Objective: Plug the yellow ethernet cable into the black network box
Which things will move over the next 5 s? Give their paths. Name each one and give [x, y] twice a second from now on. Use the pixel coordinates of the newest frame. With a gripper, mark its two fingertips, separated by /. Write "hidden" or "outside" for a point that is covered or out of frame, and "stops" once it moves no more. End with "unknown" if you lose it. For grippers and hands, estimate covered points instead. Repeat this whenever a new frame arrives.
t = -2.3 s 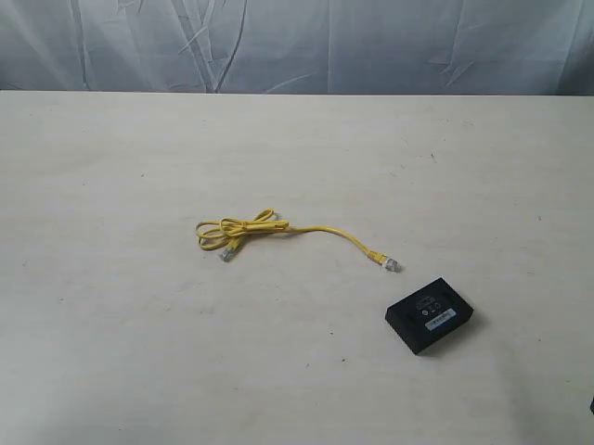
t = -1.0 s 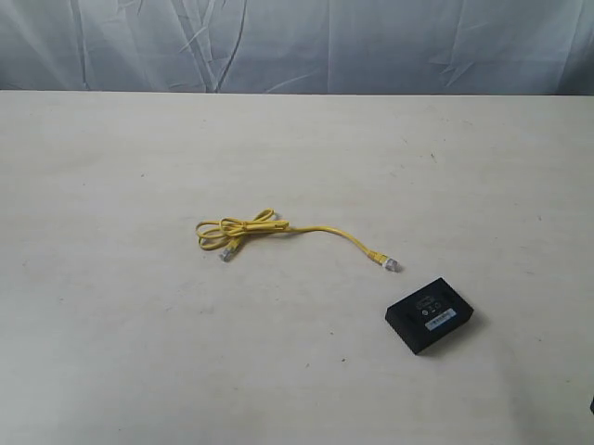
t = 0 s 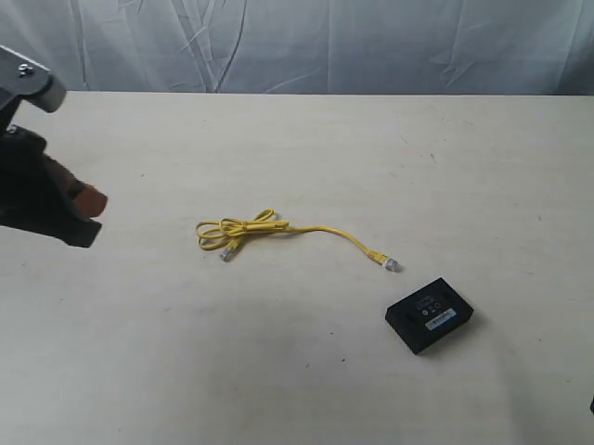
robot's left gripper: [98, 206]/[98, 206] [184, 205]/[184, 206] [247, 192]/[247, 193] [313, 212]/[313, 212] [318, 219]/[317, 220] [359, 226]/[359, 227] [366, 218]/[366, 218] [355, 230]/[355, 230] [350, 229]/[349, 231] [357, 229]/[346, 249] [357, 242]/[353, 251]

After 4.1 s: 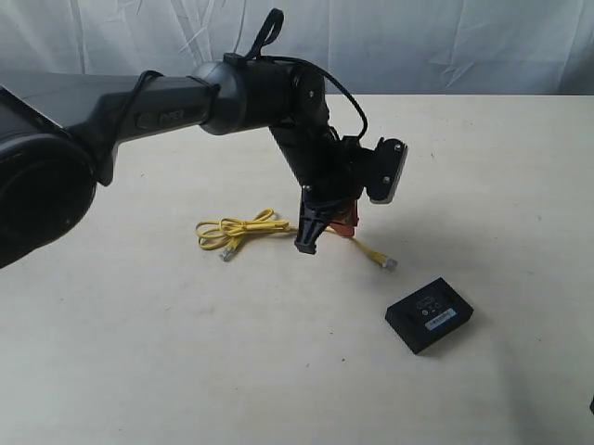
yellow ethernet cable: [271, 234] [268, 237] [266, 241] [251, 250] [185, 281] [133, 331] [91, 366] [90, 365] [99, 356] [105, 350] [107, 349]
black network box: [429, 315] [429, 315] [429, 315] [429, 315] [429, 315] [429, 315] [429, 315] [429, 315] [429, 315] [428, 315] [417, 319]
robot's left gripper: [354, 229]/[351, 237] [357, 233]/[346, 253] [355, 247]/[354, 250] [343, 213]/[343, 216] [264, 212]/[263, 215] [209, 261]/[208, 265] [176, 300]/[175, 303] [173, 267]/[173, 270] [185, 275]/[186, 278] [190, 269]/[190, 271] [192, 267]/[193, 270]
robot's right gripper: outside outside outside outside outside outside outside outside [517, 315]/[517, 315] [465, 326]/[465, 326] [429, 298]/[429, 298]

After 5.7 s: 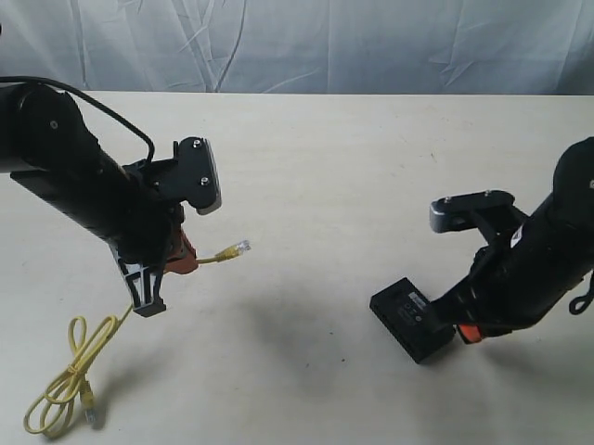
yellow ethernet cable: [108, 349] [108, 348] [111, 346] [120, 356] [138, 383] [170, 390] [206, 393] [231, 389] [235, 384] stops
black network box: [412, 320] [411, 319] [404, 312] [397, 303] stops
robot's left gripper: [193, 267]/[193, 269] [193, 267]/[193, 269] [194, 264]/[195, 267] [196, 263]/[197, 266] [221, 293]/[221, 296] [262, 311]/[262, 314] [286, 328]/[286, 331] [321, 325]/[321, 328] [313, 320]/[314, 323] [313, 322]/[314, 325] [318, 324]/[318, 327]
robot's right gripper: [462, 333]/[462, 333] [453, 366]/[453, 366] [430, 351]/[430, 351] [426, 347]/[426, 347] [444, 260]/[444, 260] [434, 263]/[434, 263] [420, 266]/[420, 266] [415, 268]/[415, 268] [415, 267]/[415, 267] [409, 272]/[409, 272] [404, 273]/[404, 273]

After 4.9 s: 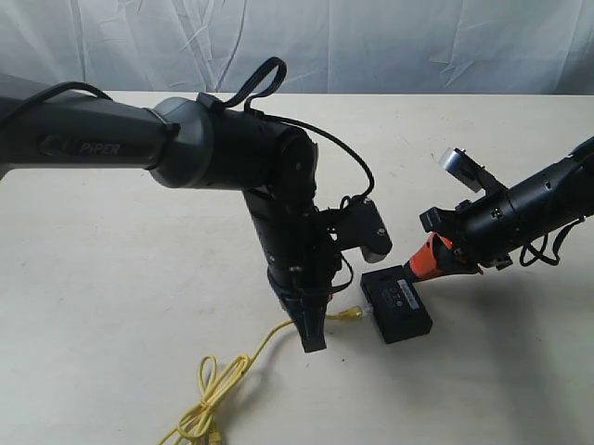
yellow ethernet cable: [236, 386] [233, 388] [238, 384] [240, 383] [243, 380] [243, 374] [243, 368] stops
black network box: [396, 304] [396, 304] [396, 304] [398, 304] [397, 303] [396, 298] [394, 292] [394, 289] stops
robot's left gripper: [316, 324]/[317, 327] [315, 327]/[316, 330] [319, 323]/[319, 326] [325, 325]/[326, 328] [328, 322]/[328, 325] [317, 317]/[318, 319] [313, 311]/[313, 313] [328, 298]/[328, 301] [327, 288]/[331, 310] [204, 173]/[204, 173] [54, 77]/[55, 77]
robot's right gripper: [405, 274]/[405, 274] [426, 274]/[426, 274] [418, 285]/[418, 285] [416, 288]/[416, 288] [414, 291]/[414, 291] [400, 298]/[400, 298] [392, 285]/[392, 285] [425, 247]/[425, 247] [422, 252]/[422, 252] [500, 206]/[500, 206] outside

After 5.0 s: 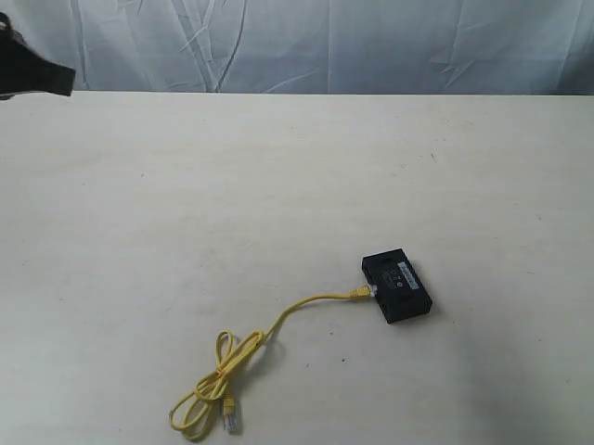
robot's left gripper: [54, 77]/[55, 77] outside outside outside outside outside outside outside outside outside outside

